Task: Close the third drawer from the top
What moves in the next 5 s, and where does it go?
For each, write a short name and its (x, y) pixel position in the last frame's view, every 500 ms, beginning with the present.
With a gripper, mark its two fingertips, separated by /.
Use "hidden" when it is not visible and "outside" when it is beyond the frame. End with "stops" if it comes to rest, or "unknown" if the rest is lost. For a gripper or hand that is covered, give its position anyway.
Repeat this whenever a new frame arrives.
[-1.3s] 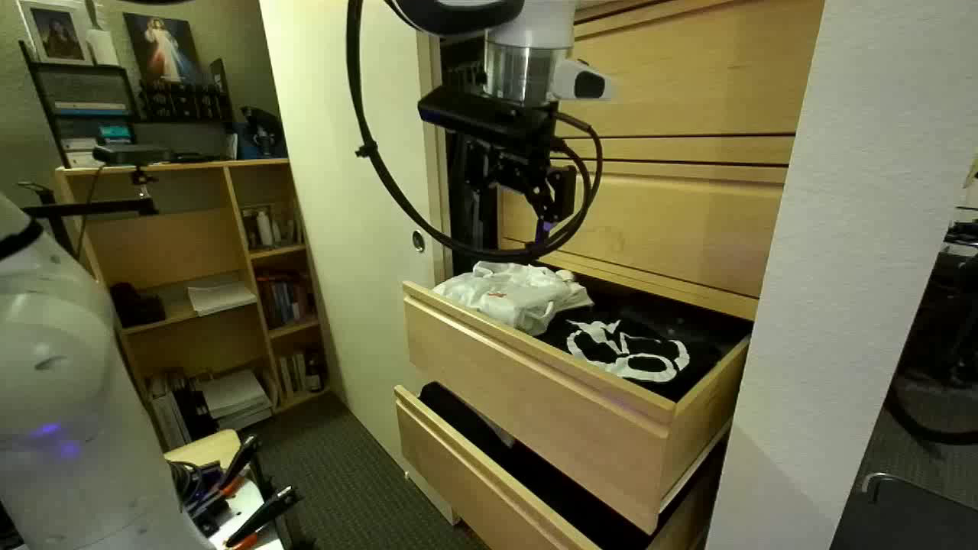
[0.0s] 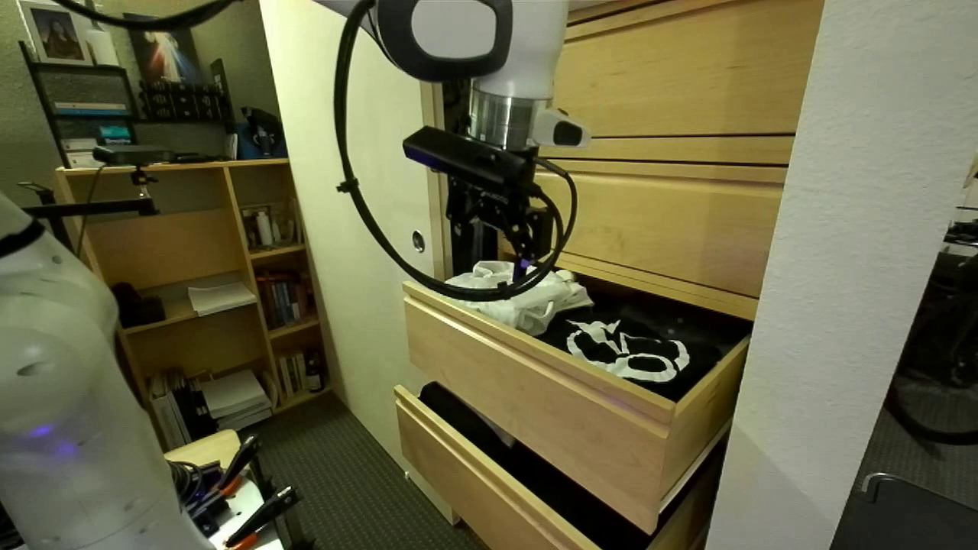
light wooden drawer with clothes: (575, 373) (575, 373) (575, 373) (575, 373) (575, 373) (575, 373) (575, 372) (579, 369) (594, 358) (601, 353) (602, 352)
gripper: (516, 280)/(468, 255) (501, 322)/(453, 296) (500, 343)/(452, 320) (511, 362)/(463, 341) (524, 379)/(476, 359) (542, 395)/(494, 377) (553, 408)/(505, 390) (565, 404)/(516, 387) (590, 368)/(540, 357) (591, 355)/(541, 346) (594, 369)/(544, 358)

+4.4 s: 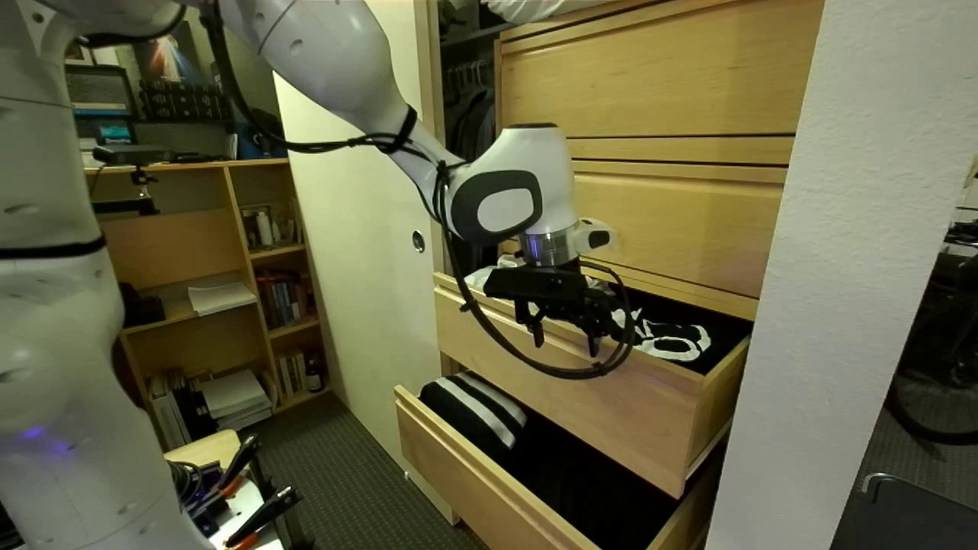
light wooden drawer with clothes: (601, 353) (601, 353) (609, 347) (618, 340) (630, 332) (641, 324) (646, 322) stops
gripper: (592, 354)/(542, 346) (590, 368)/(541, 357) (606, 365)/(557, 355) (628, 360)/(579, 351) (646, 351)/(597, 344) (664, 338)/(616, 333) (677, 322)/(629, 319) (660, 362)/(611, 351) (624, 409)/(572, 389) (585, 424)/(533, 401) (551, 404)/(503, 382)

